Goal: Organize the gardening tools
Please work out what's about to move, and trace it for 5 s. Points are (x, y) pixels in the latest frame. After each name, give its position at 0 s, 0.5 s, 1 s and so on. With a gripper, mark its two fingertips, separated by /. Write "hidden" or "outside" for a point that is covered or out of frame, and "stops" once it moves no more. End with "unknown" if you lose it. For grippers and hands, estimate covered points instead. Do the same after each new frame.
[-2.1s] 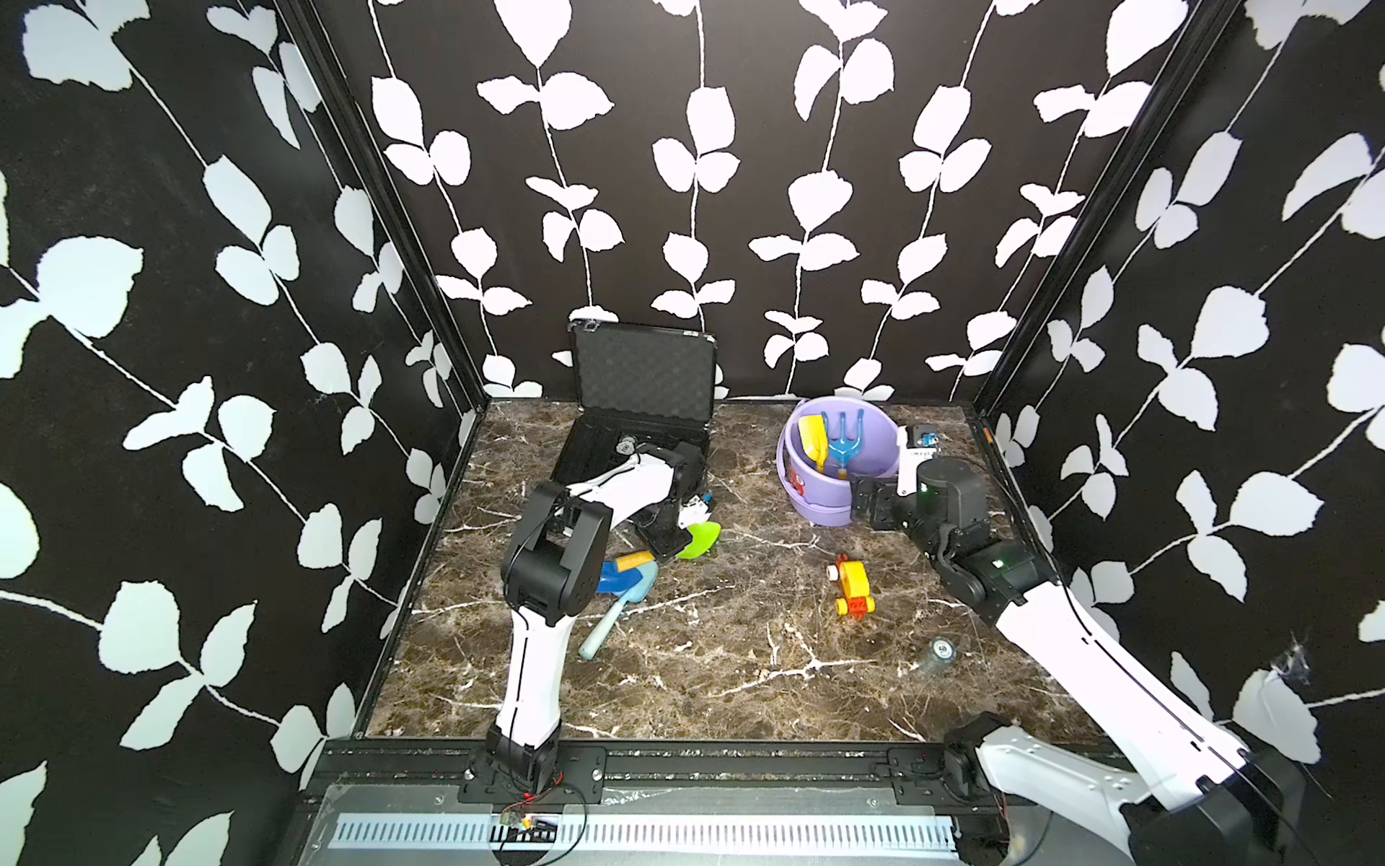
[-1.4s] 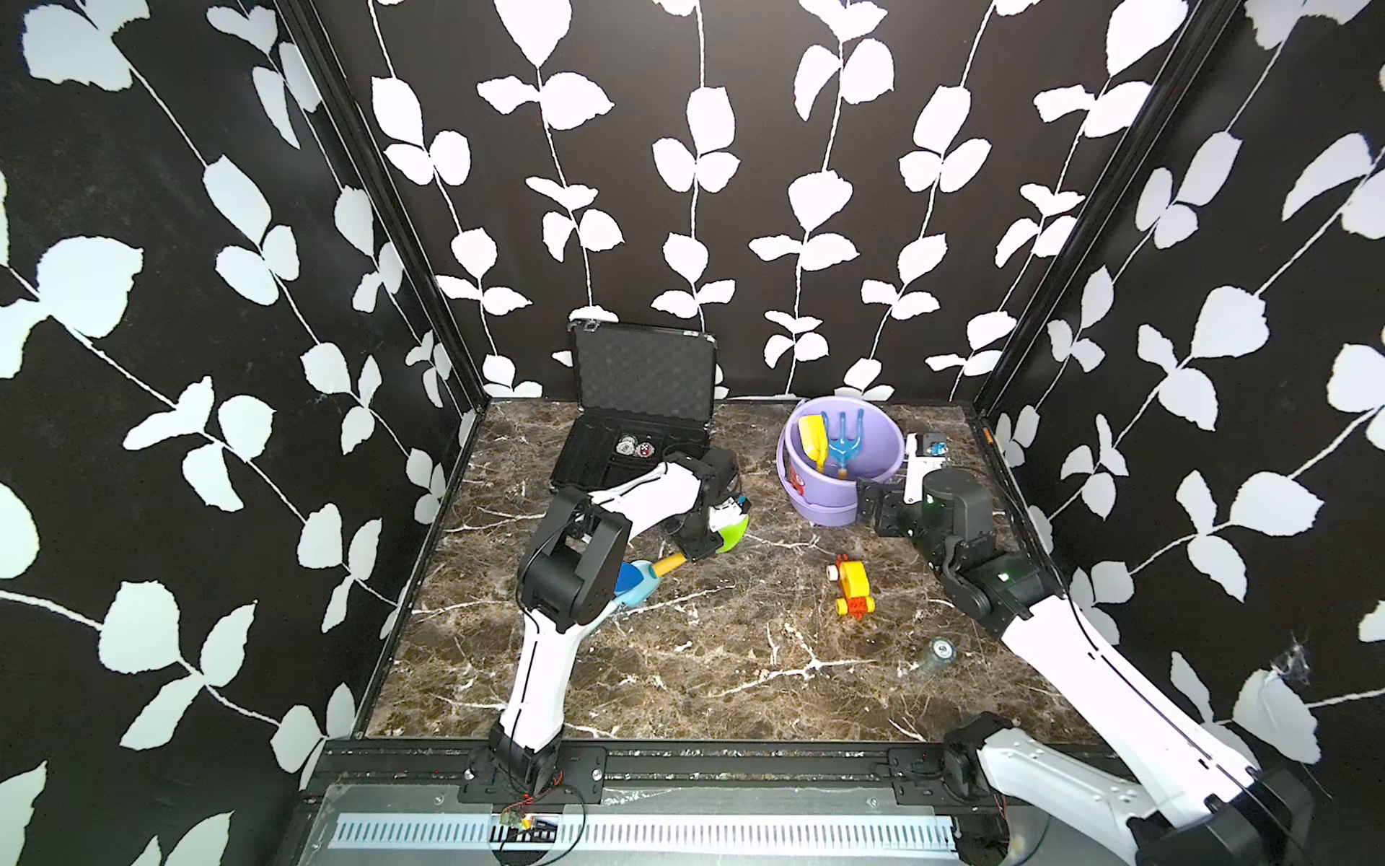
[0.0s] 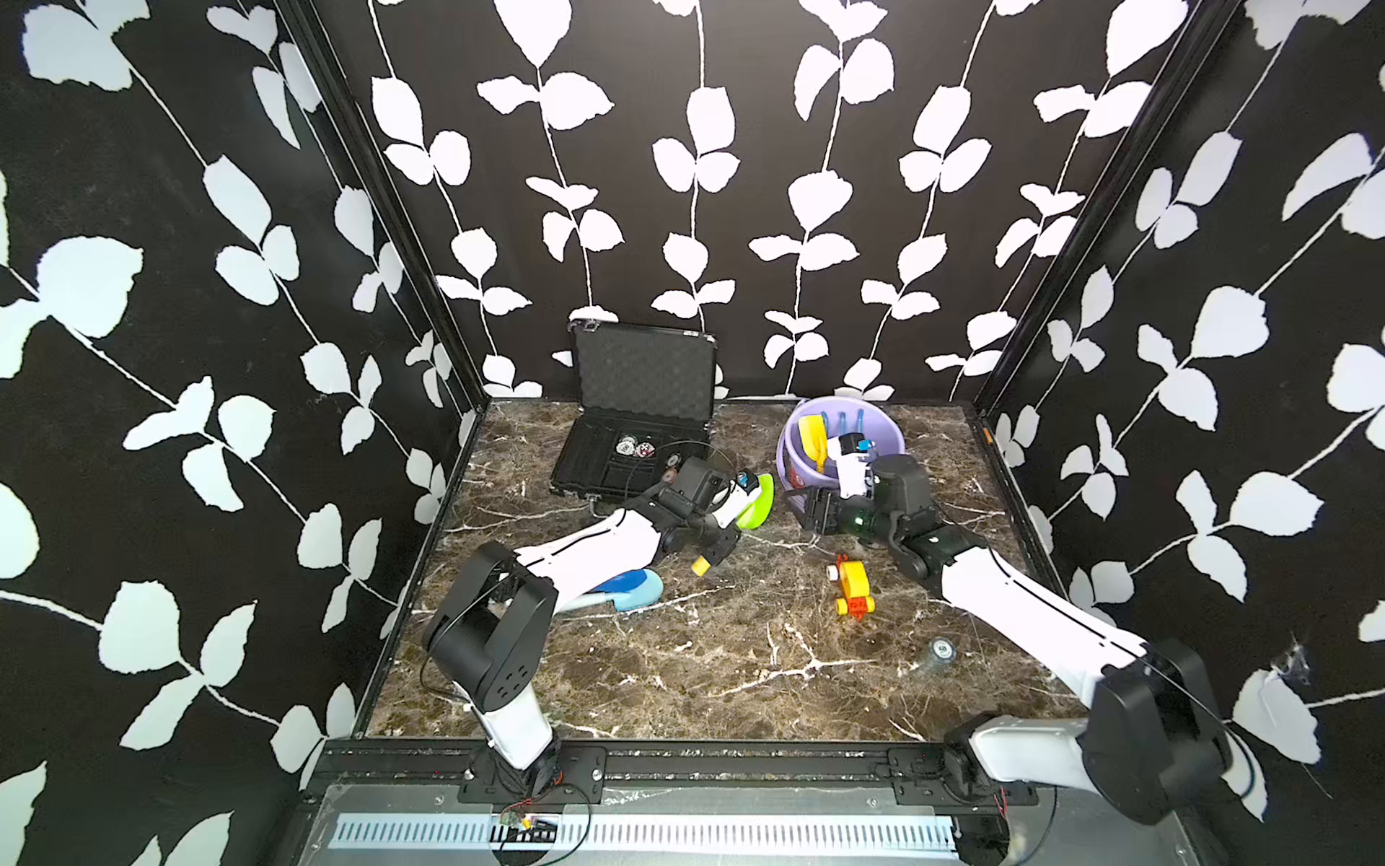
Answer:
green trowel with yellow handle: (740, 517) (742, 530) (742, 535) (747, 534) (758, 523) (778, 469) (816, 409) (847, 404) (856, 432) (846, 447) (835, 448)
robot's left gripper: (731, 531)/(737, 537) (742, 538)/(747, 544) (737, 545)/(743, 551) (707, 520)/(747, 553) (617, 525)/(673, 536) (559, 546)/(621, 542) (538, 560)/(601, 552) stops
robot's right gripper: (784, 496)/(809, 495) (757, 497)/(775, 495) (756, 499)/(758, 499) (757, 502)/(759, 502) (773, 492)/(775, 491) (794, 434)/(796, 434) (842, 371)/(844, 371) (871, 368)/(874, 368) (865, 399)/(867, 398) (847, 426)/(849, 426) (840, 431)/(842, 431)

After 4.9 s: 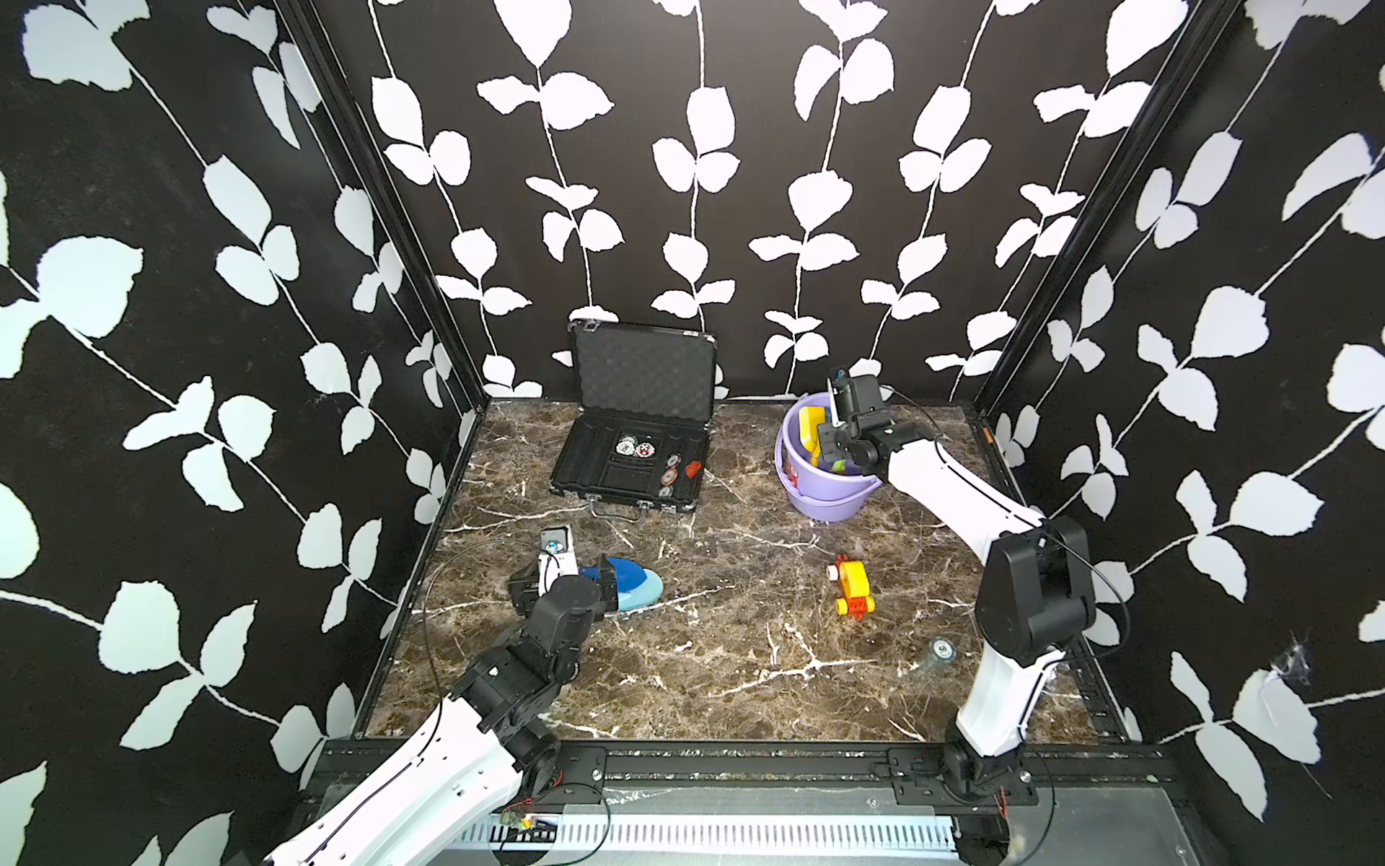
robot's left gripper: (539, 564)/(602, 558) (552, 565)/(613, 566) (564, 540)/(621, 555) (550, 539)/(601, 565) (540, 534)/(585, 567) (534, 518)/(575, 558) (529, 535)/(565, 577) (536, 556)/(564, 592) (555, 549)/(579, 583) (567, 558)/(582, 584) (576, 570)/(582, 583)
robot's right gripper: (840, 431)/(842, 431) (836, 432)/(843, 430) (825, 441)/(866, 436) (835, 455)/(882, 453) (841, 456)/(898, 454) (857, 460)/(916, 457) (872, 465)/(935, 461) (874, 469)/(936, 464) (874, 471)/(937, 466) (880, 470)/(943, 466) (884, 471)/(949, 467)

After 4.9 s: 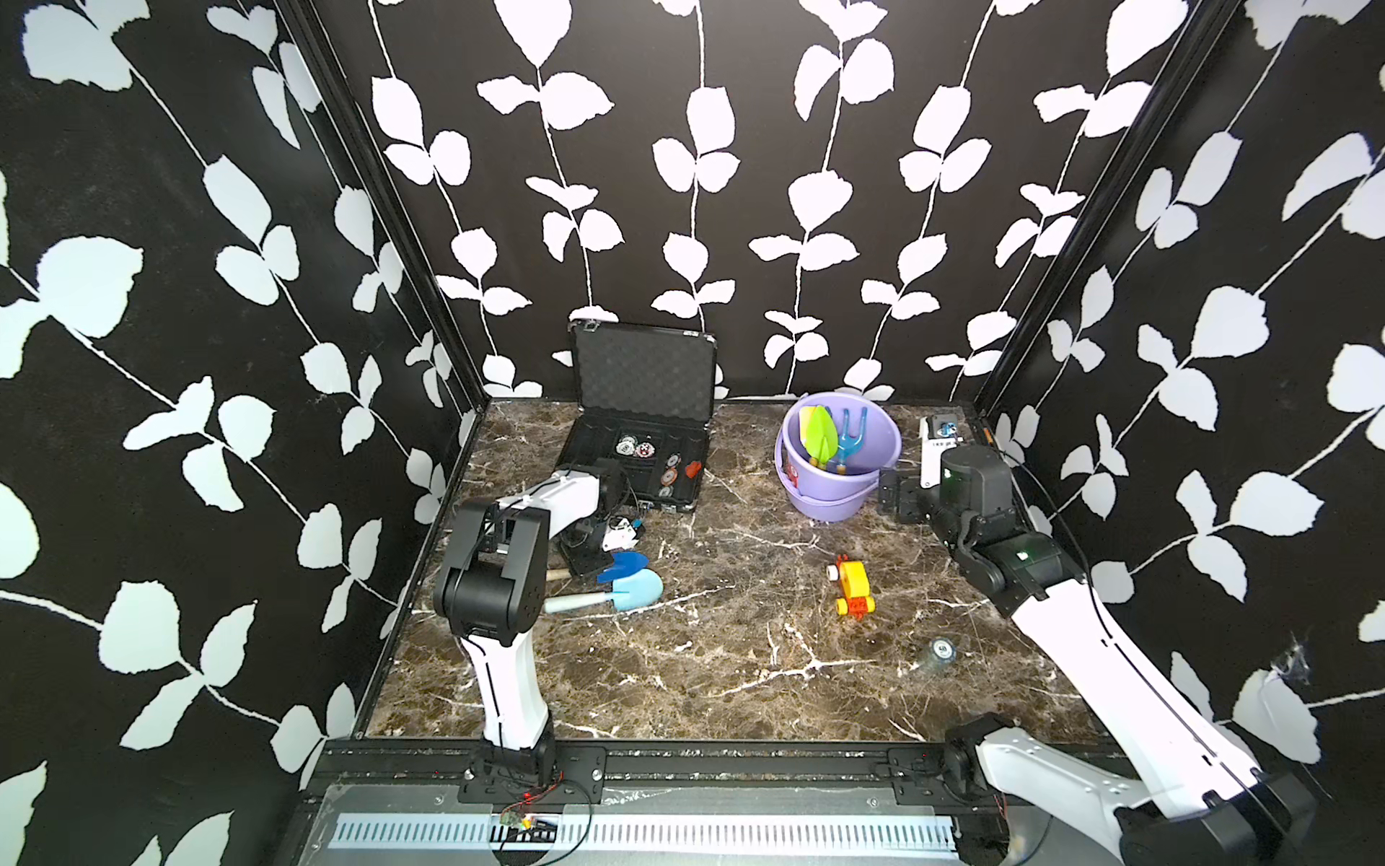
dark blue trowel with wooden handle: (602, 569) (600, 563) (601, 541) (612, 517) (645, 493) (678, 484) (693, 490) (706, 490) (716, 489) (728, 485) (747, 478)
robot's left gripper: (575, 568)/(583, 583) (578, 571)/(580, 577) (584, 553)/(587, 559) (598, 523)/(602, 530) (627, 496)/(633, 502) (666, 487)/(672, 493) (679, 497)/(686, 502) (705, 495)/(711, 500) (714, 497)/(721, 502) (723, 506)/(729, 511) (706, 486)/(749, 517)
robot's right gripper: (883, 471)/(947, 467) (888, 471)/(954, 469) (888, 470)/(953, 468) (874, 474)/(937, 469) (854, 478)/(912, 472) (835, 477)/(888, 471) (793, 478)/(832, 472) (751, 468)/(783, 458) (725, 474)/(744, 465) (724, 463)/(726, 462) (737, 453)/(739, 452)

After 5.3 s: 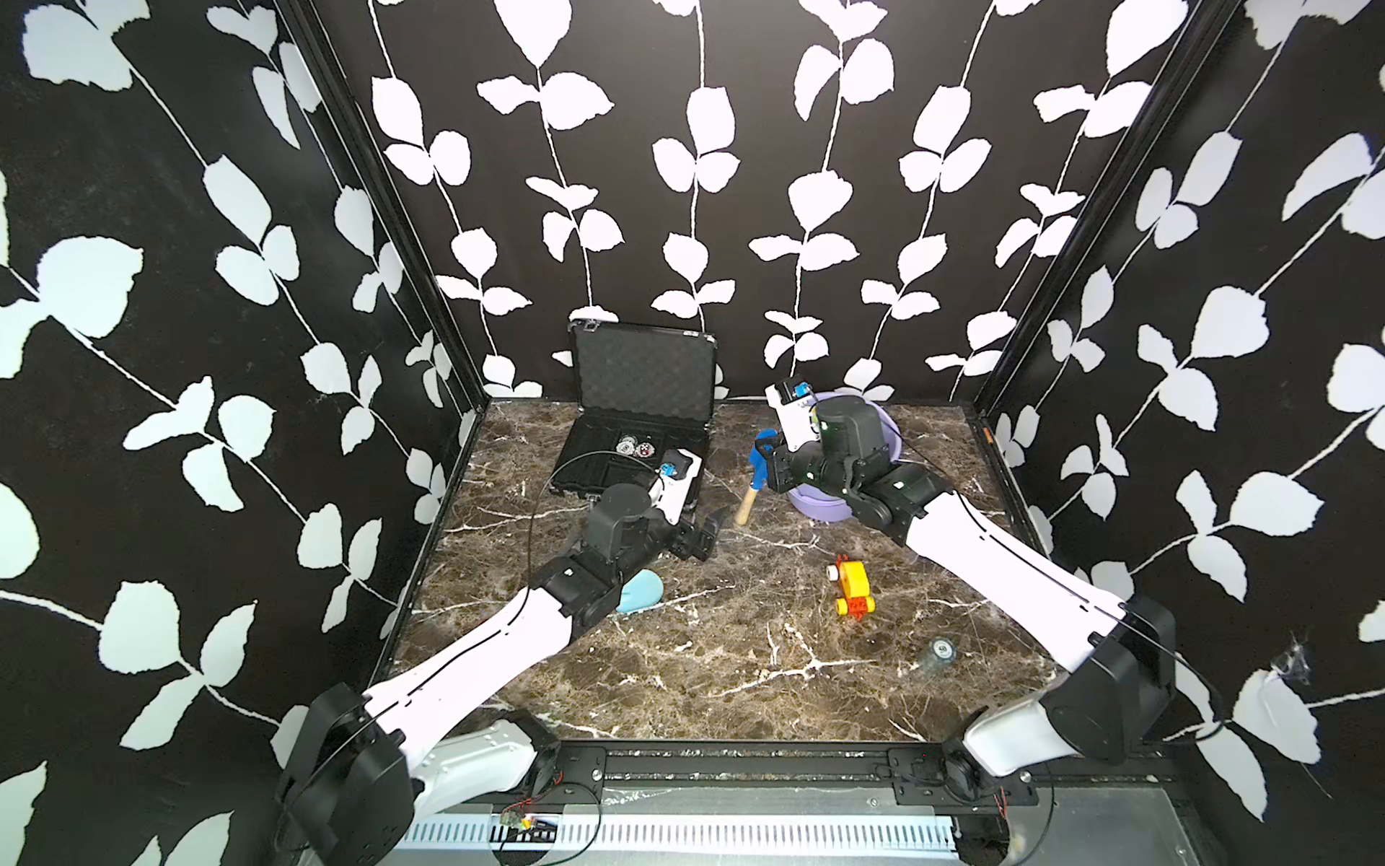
dark blue trowel with wooden handle: (757, 474) (805, 442) (870, 394) (890, 392) (871, 414) (852, 437) (838, 446) stops
robot's left gripper: (676, 479)/(727, 508) (616, 497)/(675, 514) (579, 516)/(641, 526) (569, 535)/(631, 543) (562, 561)/(622, 568) (543, 574)/(604, 579) (544, 574)/(603, 584) (558, 553)/(611, 574) (573, 546)/(619, 579) (573, 571)/(609, 605) (569, 597)/(595, 623)
robot's right gripper: (755, 444)/(757, 443) (808, 406)/(810, 406) (879, 364)/(882, 364) (901, 361)/(904, 361) (859, 386)/(862, 385) (846, 412)/(848, 412) (837, 435)/(839, 435) (819, 446)/(844, 444) (829, 435)/(882, 430) (846, 442)/(903, 436) (857, 440)/(916, 435)

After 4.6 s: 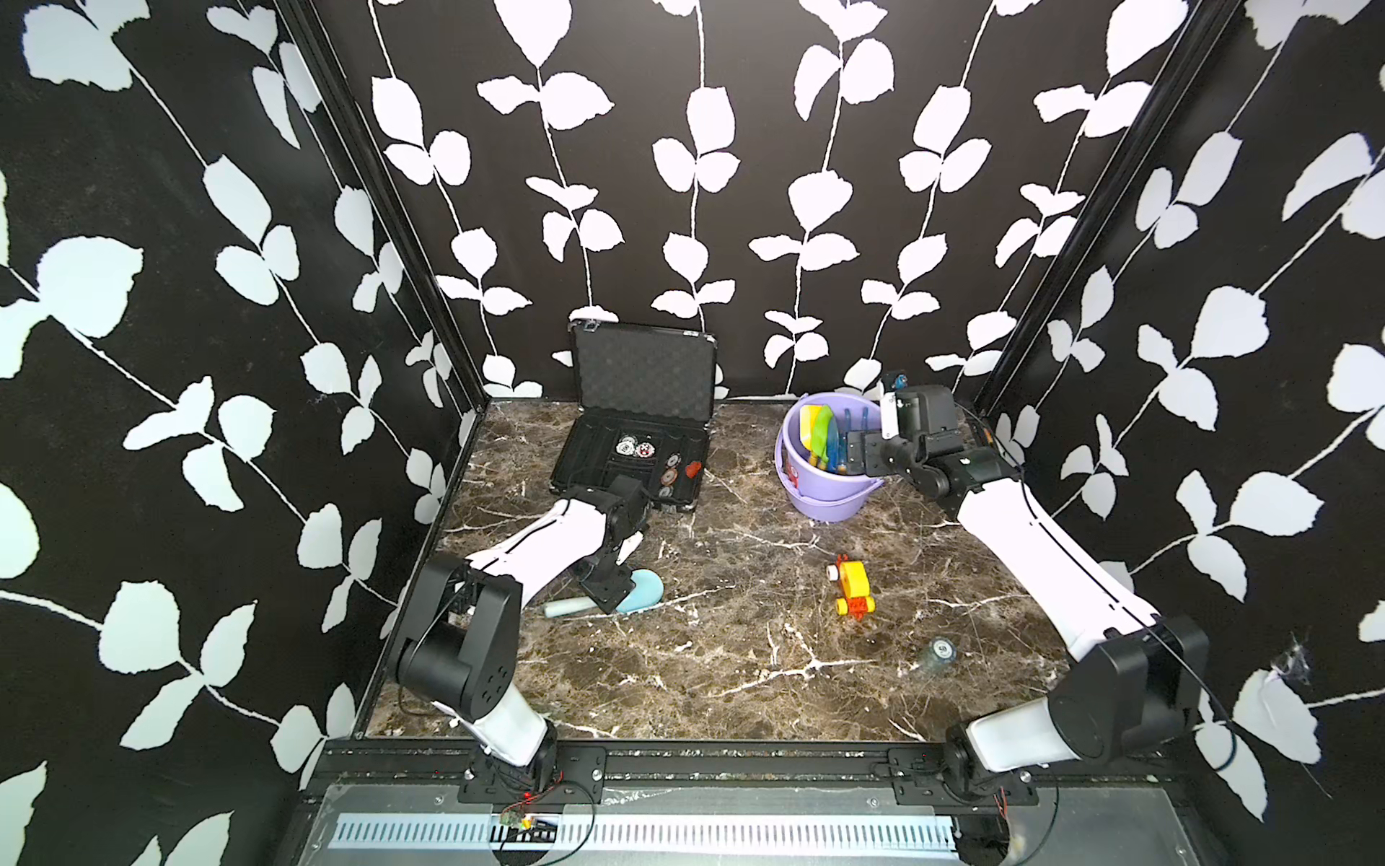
light blue trowel: (610, 595) (610, 595) (606, 583) (636, 544) (669, 502) (721, 486) (779, 476) (797, 465) (806, 468) (813, 465) (823, 447)
robot's left gripper: (571, 575)/(606, 606) (566, 594)/(593, 618) (580, 604)/(590, 612) (599, 559)/(607, 565) (649, 518)/(658, 525) (734, 506)/(742, 513) (778, 490)/(786, 498) (794, 483)/(801, 492) (798, 482)/(804, 490) (805, 488)/(811, 497) (795, 462)/(826, 504)
robot's right gripper: (850, 443)/(907, 437) (858, 441)/(916, 435) (857, 445)/(916, 439) (848, 441)/(903, 437) (842, 446)/(890, 442) (839, 461)/(877, 458) (833, 460)/(860, 459) (819, 446)/(844, 442) (825, 435)/(846, 432) (832, 438)/(833, 438) (843, 418)/(846, 417)

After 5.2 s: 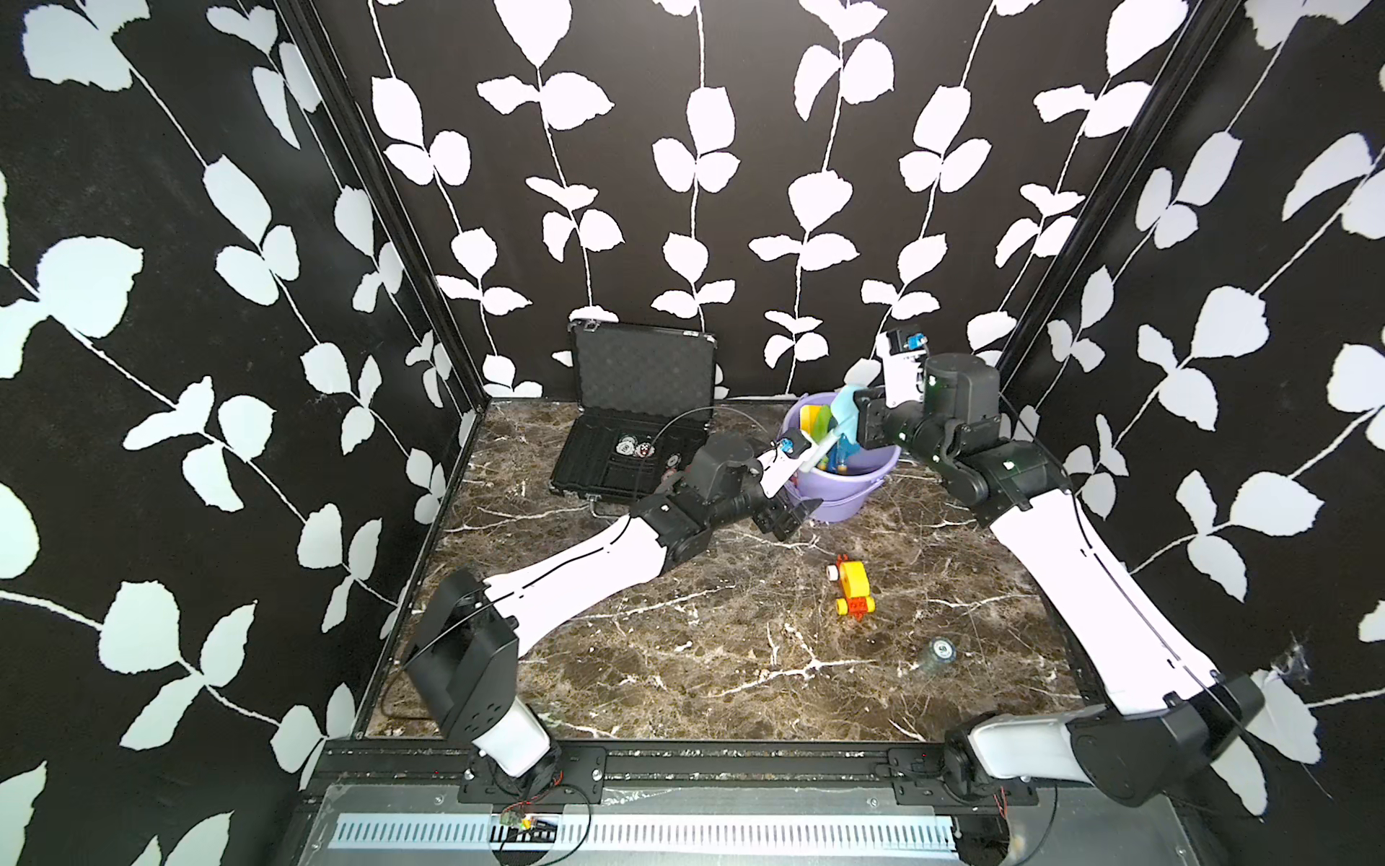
light blue trowel: (829, 433) (861, 405) (865, 420) (857, 443) stops
robot's left gripper: (783, 455)/(821, 502) (712, 466)/(762, 503) (637, 483)/(697, 501) (609, 496)/(670, 507) (583, 510)/(645, 515) (563, 516)/(624, 517) (537, 519)/(598, 516) (518, 518)/(576, 513) (506, 510)/(564, 505) (526, 515)/(581, 517) (542, 514)/(593, 520)
robot's right gripper: (855, 396)/(859, 395) (891, 346)/(895, 346) (870, 390)/(874, 389) (859, 420)/(862, 419) (854, 431)/(867, 429) (862, 419)/(921, 416) (898, 496)/(958, 501) (904, 511)/(964, 517) (900, 521)/(958, 520) (885, 519)/(941, 514) (894, 523)/(950, 521)

